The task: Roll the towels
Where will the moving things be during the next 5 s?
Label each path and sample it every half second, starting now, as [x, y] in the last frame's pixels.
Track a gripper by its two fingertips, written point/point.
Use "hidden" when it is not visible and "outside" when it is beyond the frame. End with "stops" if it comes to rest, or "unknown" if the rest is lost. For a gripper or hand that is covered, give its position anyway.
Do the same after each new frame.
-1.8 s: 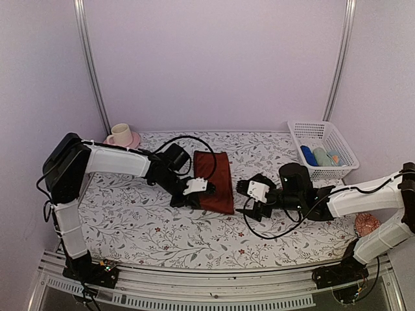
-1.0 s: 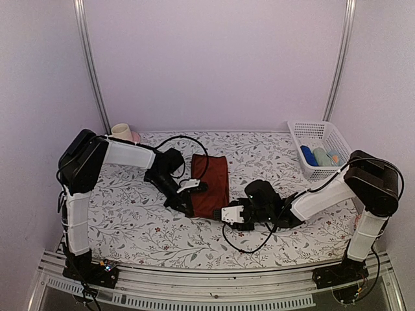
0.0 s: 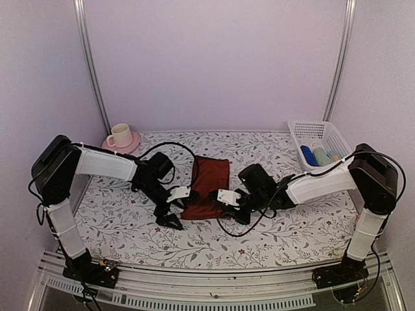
robot's left gripper: [186, 209]/[182, 229] [189, 201]/[188, 225] [193, 203]/[192, 215] [191, 205]/[191, 211] [189, 207]/[189, 211] [186, 200]/[187, 209] [184, 196]/[183, 211] [193, 202]/[190, 216] [194, 202]/[192, 216] [194, 205]/[193, 210] [196, 208]/[195, 209]
robot's right gripper: [222, 215]/[222, 214] [224, 210]/[224, 209] [227, 209]/[227, 209] [227, 208]/[227, 208] [227, 208]/[227, 207] [227, 207]/[227, 207] [228, 207]/[228, 206] [228, 206]/[229, 206] [228, 206]/[229, 206] [228, 206]/[229, 206] [228, 206]/[232, 202]

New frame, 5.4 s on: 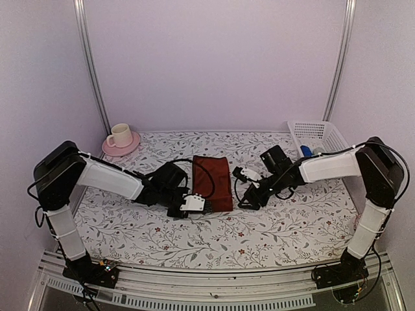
robot's left gripper: [195, 208]/[195, 209] [193, 210]/[193, 210] [193, 211]/[193, 211] [192, 213]/[192, 213] [186, 205]/[183, 214] [180, 202]/[179, 213] [190, 203]/[188, 214] [194, 211]/[192, 221] [196, 208]/[194, 217] [197, 210]/[197, 210] [197, 211]/[197, 212]
robot's right gripper: [239, 206]/[245, 196] [227, 217]/[229, 198] [222, 219]/[222, 201] [218, 211]/[218, 207] [216, 214]/[216, 212] [217, 215]/[218, 214] [219, 214]/[219, 213] [219, 212]/[220, 212] [220, 212]/[220, 212] [220, 211]/[221, 210] [223, 202]/[226, 198]

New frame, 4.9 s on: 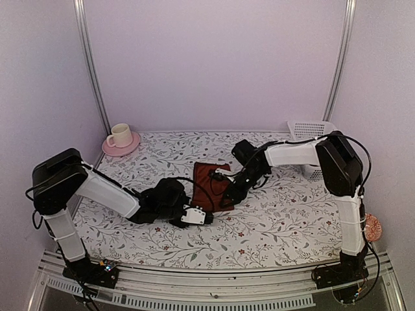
robot's left gripper: [197, 211]/[197, 211] [197, 210]/[197, 211] [198, 210]/[198, 210] [198, 210]/[198, 210] [197, 210]/[197, 211] [197, 210]/[197, 211] [188, 204]/[186, 215] [186, 205]/[184, 222] [195, 197]/[194, 213] [200, 203]/[198, 216] [200, 204]/[198, 216]
robot's right gripper: [221, 206]/[223, 202] [232, 200]/[235, 191] [231, 219]/[232, 201] [223, 215]/[222, 197] [222, 218]/[220, 202] [221, 208]/[220, 204] [219, 209]/[219, 206] [217, 212]/[218, 210] [219, 211]/[220, 209] [223, 207]/[224, 205] [223, 206]/[224, 205]

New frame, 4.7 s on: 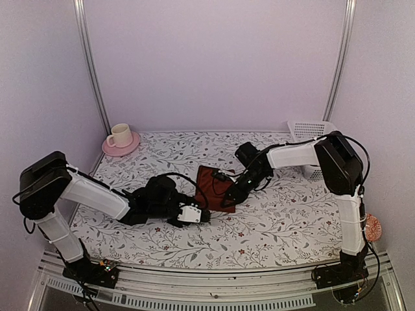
robot's left gripper: [200, 203]/[198, 216] [201, 202]/[199, 215] [200, 200]/[199, 212] [202, 199]/[201, 207] [202, 204]/[202, 205] [202, 203]/[202, 204] [202, 203]/[202, 204] [202, 202]/[202, 203] [202, 202]/[202, 203] [202, 201]/[201, 204] [188, 195]/[188, 206]
robot's right gripper: [223, 206]/[224, 205] [223, 206]/[224, 205] [223, 206]/[224, 205] [223, 206]/[224, 205] [225, 204]/[227, 200] [234, 215]/[236, 201] [234, 215]/[235, 196] [225, 209]/[226, 192] [223, 206]/[223, 194] [221, 203]/[221, 196] [220, 204]/[221, 199]

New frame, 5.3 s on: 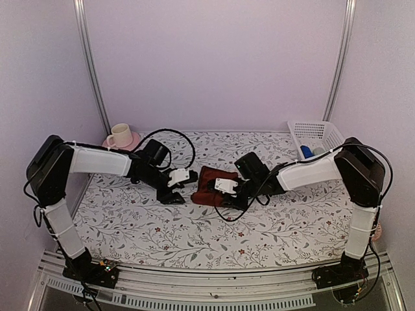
robot's left gripper: [183, 188]/[184, 202] [192, 197]/[191, 214] [200, 193]/[199, 208] [201, 193]/[200, 210] [203, 198]/[201, 211] [205, 202]/[204, 204] [206, 205]/[206, 206] [206, 204]/[206, 205] [206, 203]/[206, 204] [206, 202]/[206, 204] [201, 196]/[200, 205]
robot's right gripper: [222, 204]/[223, 199] [222, 201]/[223, 198] [221, 204]/[222, 202] [223, 207]/[223, 204] [223, 206]/[224, 204] [224, 207]/[226, 203] [237, 198]/[241, 187] [238, 216]/[240, 197] [226, 215]/[227, 197] [224, 211]/[225, 198] [224, 207]/[225, 200]

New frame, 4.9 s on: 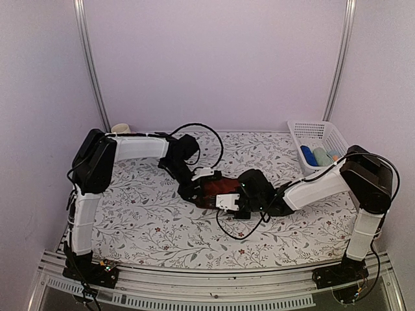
dark red towel: [218, 194] [218, 193] [220, 195] [220, 198] [220, 198] [221, 197] [222, 201] [220, 203] [219, 202] stops
robot's left gripper: [203, 197]/[202, 205] [190, 186]/[190, 200] [201, 194]/[200, 210] [206, 197]/[205, 213] [207, 197]/[205, 212] [208, 202]/[207, 205] [207, 207]/[206, 210] [208, 208]/[208, 212] [208, 206]/[208, 210] [208, 205]/[208, 209] [206, 200]/[206, 207]
robot's right gripper: [224, 207]/[225, 200] [225, 205]/[226, 199] [223, 208]/[224, 203] [225, 207]/[226, 203] [225, 205]/[227, 202] [226, 206]/[228, 201] [240, 201]/[245, 189] [240, 228]/[241, 208] [230, 223]/[230, 203] [223, 213]/[223, 201] [221, 208]/[221, 203]

